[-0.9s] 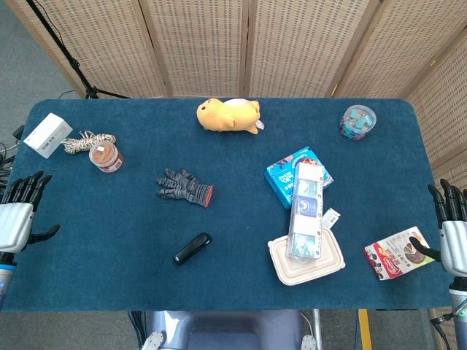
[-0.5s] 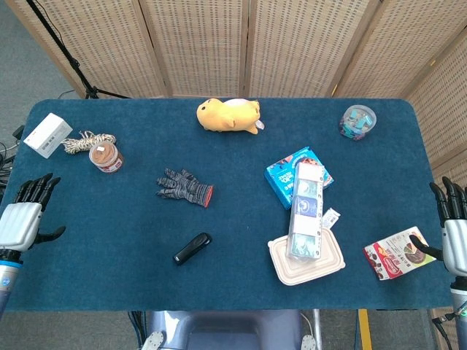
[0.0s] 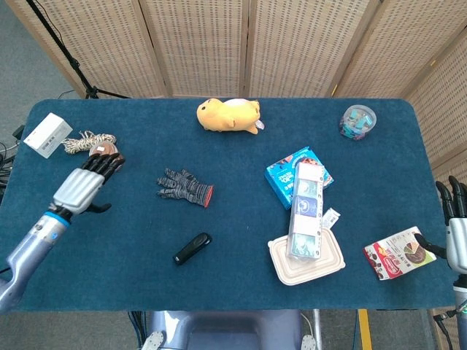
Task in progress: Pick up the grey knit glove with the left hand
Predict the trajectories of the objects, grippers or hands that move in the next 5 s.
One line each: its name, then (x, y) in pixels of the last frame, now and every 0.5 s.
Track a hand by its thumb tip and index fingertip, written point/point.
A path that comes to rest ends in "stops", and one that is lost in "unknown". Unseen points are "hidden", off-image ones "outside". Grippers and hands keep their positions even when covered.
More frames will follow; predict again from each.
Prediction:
grey knit glove with red cuff: (186, 188) (186, 188) (186, 188) (187, 190) (190, 189) (212, 186) (237, 192) (243, 198) (248, 201) (253, 201) (253, 201)
left robot hand: (111, 205)/(124, 160) (163, 202)/(189, 166) (183, 200)/(207, 169) (185, 195)/(198, 181) (187, 190)/(197, 181) (207, 188)/(218, 177) (232, 193)/(243, 181) (237, 199)/(249, 187) (242, 203)/(254, 191) (246, 202)/(256, 190) (247, 202)/(257, 190)
right robot hand: (415, 234)/(437, 182) (421, 232)/(444, 180) (426, 232)/(450, 179) (427, 232)/(452, 179) (413, 235)/(431, 183) (364, 245)/(358, 195) (316, 257)/(298, 213) (298, 259)/(280, 216) (292, 258)/(274, 215) (287, 259)/(271, 216) (285, 257)/(271, 216)

